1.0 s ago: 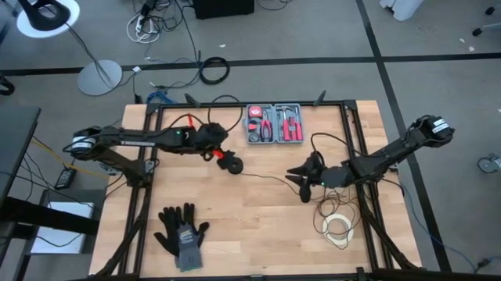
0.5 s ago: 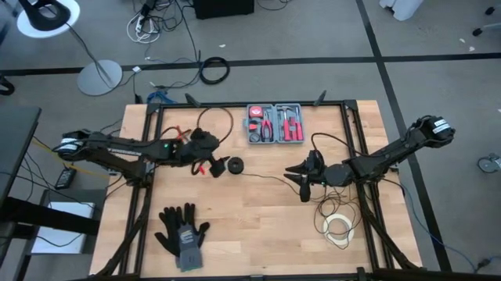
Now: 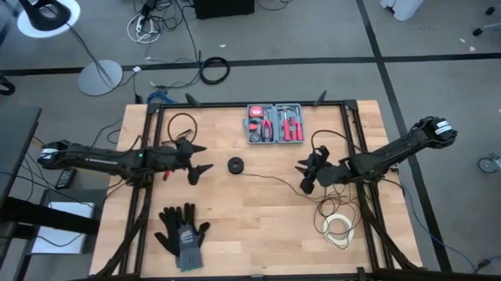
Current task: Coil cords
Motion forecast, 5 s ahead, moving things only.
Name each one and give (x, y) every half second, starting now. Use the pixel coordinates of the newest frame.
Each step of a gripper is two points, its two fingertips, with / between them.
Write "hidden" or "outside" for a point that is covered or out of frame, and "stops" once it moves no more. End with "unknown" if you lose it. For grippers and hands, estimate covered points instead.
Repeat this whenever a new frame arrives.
robot's left gripper: (207, 149)/(213, 165) (202, 150)/(207, 166) (200, 152)/(203, 169) (195, 150)/(197, 170) stops
robot's right gripper: (294, 167)/(297, 162) (308, 164)/(311, 160) (314, 165)/(316, 161) (316, 163)/(318, 158) (317, 159)/(319, 155) (318, 156)/(320, 151) (315, 155)/(317, 150) (313, 156)/(314, 151) (311, 159)/(311, 154) stops

